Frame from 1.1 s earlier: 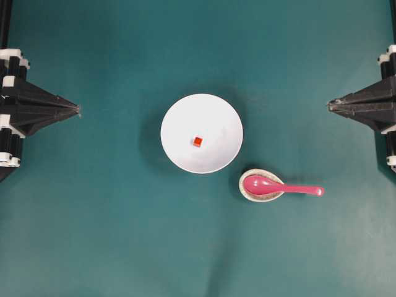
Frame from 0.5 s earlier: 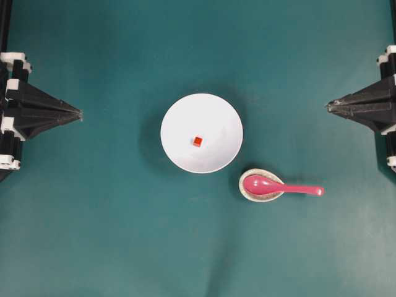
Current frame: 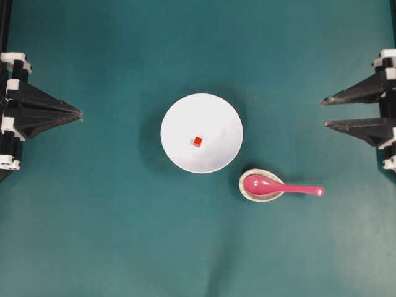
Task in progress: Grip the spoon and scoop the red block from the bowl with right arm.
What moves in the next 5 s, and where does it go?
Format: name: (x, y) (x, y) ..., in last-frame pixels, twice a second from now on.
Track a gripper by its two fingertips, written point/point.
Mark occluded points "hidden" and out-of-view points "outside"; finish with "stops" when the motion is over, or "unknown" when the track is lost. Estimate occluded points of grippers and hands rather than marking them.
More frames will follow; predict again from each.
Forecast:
pink spoon: (280, 187) (280, 187) (280, 187) (280, 187) (280, 187) (279, 184) (273, 187) (240, 148) (219, 142) (221, 140) (224, 138)
robot's right gripper: (331, 137)/(327, 94) (307, 166)/(302, 130) (304, 188)/(302, 156) (306, 203)/(306, 171) (302, 202)/(303, 172) (300, 201)/(301, 177) (298, 201)/(297, 179) (270, 163)/(271, 142) (239, 150)/(241, 132) (252, 137)/(258, 118) (247, 146)/(253, 127)

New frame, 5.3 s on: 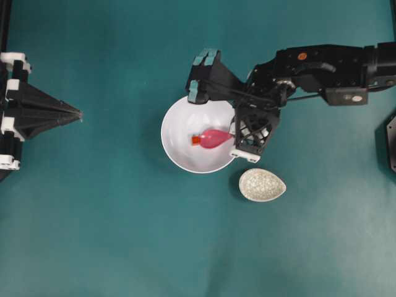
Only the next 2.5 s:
pink spoon: (225, 137) (208, 133) (212, 132) (225, 121) (217, 103) (215, 103)
red block: (196, 140) (179, 136) (189, 134) (205, 121) (199, 101) (197, 101)
robot's right gripper: (237, 147)/(242, 127) (219, 145)/(224, 126) (222, 144)/(227, 125) (244, 134)/(249, 115) (240, 119)/(245, 97) (241, 119)/(245, 97)

